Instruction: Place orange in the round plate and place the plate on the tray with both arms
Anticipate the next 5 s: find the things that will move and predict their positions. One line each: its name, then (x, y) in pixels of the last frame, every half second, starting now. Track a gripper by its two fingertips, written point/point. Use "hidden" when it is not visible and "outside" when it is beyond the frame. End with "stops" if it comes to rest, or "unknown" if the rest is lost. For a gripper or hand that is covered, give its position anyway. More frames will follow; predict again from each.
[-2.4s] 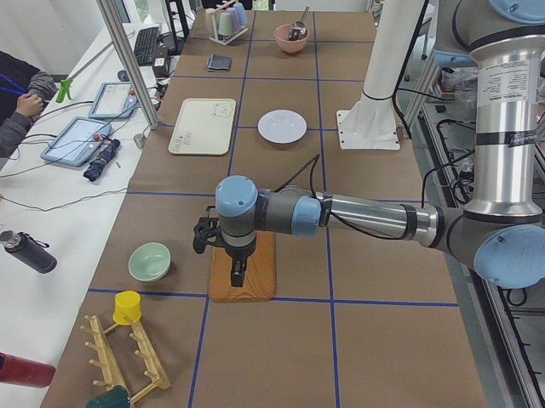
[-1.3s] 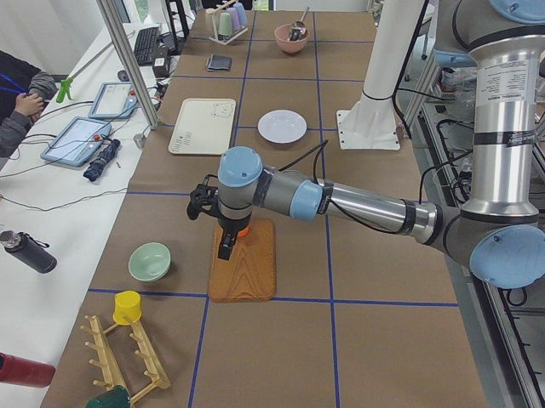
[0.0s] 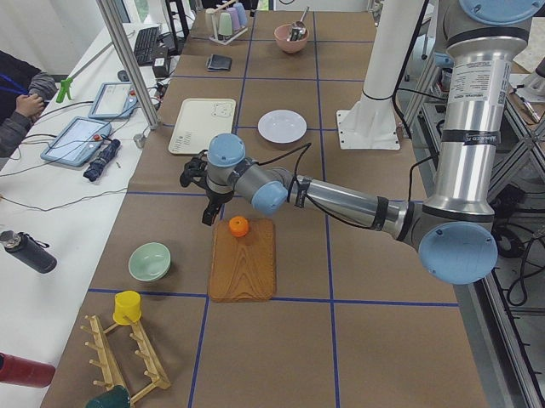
orange: (238, 226) (238, 226) (238, 226) (237, 219) (235, 201) (233, 184) (246, 164) (262, 145) (278, 126) stops
robot's left gripper: (210, 222)/(223, 199) (223, 227)/(233, 206) (229, 233)/(239, 214) (232, 237)/(242, 218) (234, 233)/(242, 219) (231, 197)/(237, 182) (237, 148)/(240, 135) (263, 132)/(264, 122) (278, 132)/(278, 122) (279, 132)/(279, 120) (261, 130)/(264, 116)
robot's right gripper: (251, 15)/(250, 9) (252, 31)/(253, 24) (253, 32)/(253, 25) (253, 33)/(253, 25) (253, 33)/(253, 25) (252, 33)/(253, 26) (251, 32)/(252, 25) (251, 32)/(251, 26) (250, 32)/(251, 26) (250, 33)/(251, 26) (248, 36)/(251, 31)

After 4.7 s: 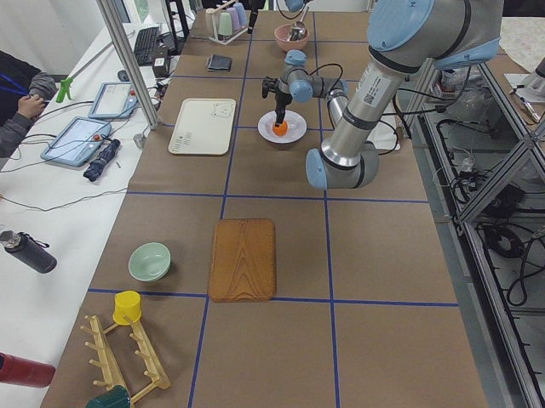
orange: (279, 127) (279, 127) (279, 127) (279, 127) (279, 127) (279, 127) (278, 128) (276, 129) (273, 129) (264, 123) (235, 120)
white round plate: (282, 127) (282, 127) (282, 127) (282, 127) (282, 127) (282, 127) (281, 127) (278, 127) (276, 127) (268, 118) (241, 115)
robot's left gripper: (276, 127)/(277, 114) (245, 140)/(249, 126) (206, 166)/(216, 152) (198, 222)/(210, 201) (206, 283)/(215, 253) (221, 304)/(227, 271) (228, 307)/(234, 273) (230, 307)/(236, 273) (238, 309)/(241, 275) (250, 304)/(247, 270) (249, 301)/(247, 267)
robot's right gripper: (249, 33)/(250, 27) (249, 38)/(253, 36) (257, 52)/(263, 53) (276, 72)/(282, 75) (295, 90)/(301, 94) (299, 109)/(305, 112) (292, 117)/(297, 118) (290, 118)/(292, 118) (285, 111)/(286, 112) (275, 99)/(276, 100) (253, 93)/(254, 94)

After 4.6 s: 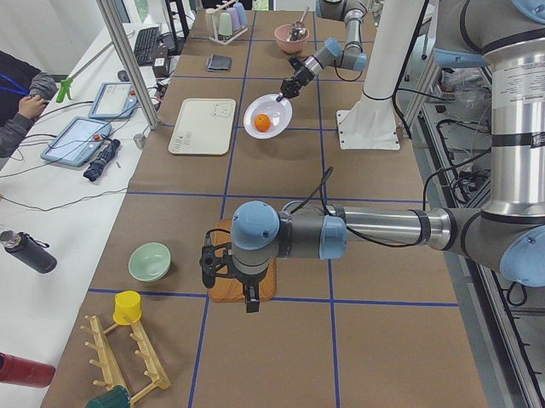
orange: (262, 122) (231, 120) (199, 118) (190, 120) (191, 123) stops
white round plate: (267, 116) (236, 115) (206, 114) (197, 117) (197, 122) stops
robot's left gripper: (250, 303)/(247, 270) (249, 300)/(247, 267) (247, 297)/(246, 263) (246, 295)/(245, 262) (247, 294)/(246, 261) (248, 295)/(247, 262) (247, 293)/(247, 260) (247, 290)/(247, 258) (246, 290)/(250, 259) (252, 296)/(255, 264) (262, 305)/(264, 272)
robot's right gripper: (273, 97)/(274, 98) (248, 95)/(248, 95) (216, 102)/(216, 103) (210, 107)/(211, 108) (211, 107)/(218, 113) (216, 103)/(227, 103) (218, 73)/(224, 65) (226, 27)/(225, 18) (243, 4)/outside (258, 3)/outside (261, 4)/outside

